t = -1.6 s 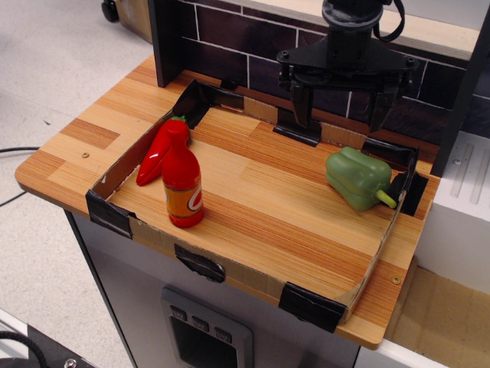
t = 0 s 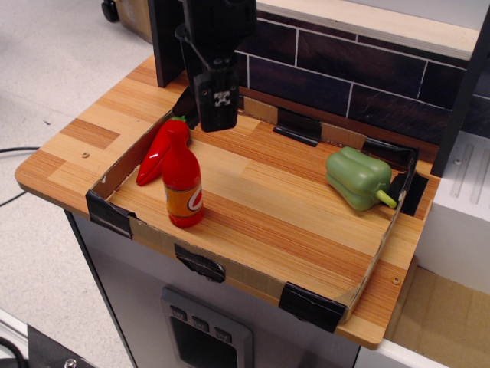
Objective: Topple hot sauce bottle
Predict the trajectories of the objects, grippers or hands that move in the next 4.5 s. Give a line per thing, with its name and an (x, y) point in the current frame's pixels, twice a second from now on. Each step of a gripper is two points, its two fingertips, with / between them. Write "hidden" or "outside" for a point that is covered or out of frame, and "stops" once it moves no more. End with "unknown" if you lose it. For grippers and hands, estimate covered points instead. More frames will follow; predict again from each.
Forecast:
red hot sauce bottle: (183, 181) (183, 181) (184, 181) (190, 182) (201, 183) (218, 189) (238, 200) (254, 207) (252, 205) (249, 203)
black robot gripper: (214, 94)/(220, 129) (199, 111)/(202, 138) (185, 128)/(185, 147) (195, 139)/(194, 153) (223, 145)/(221, 158) (251, 156)/(252, 170) (280, 170)/(287, 187) (301, 177)/(314, 197) (283, 156)/(311, 182) (266, 134)/(308, 166)

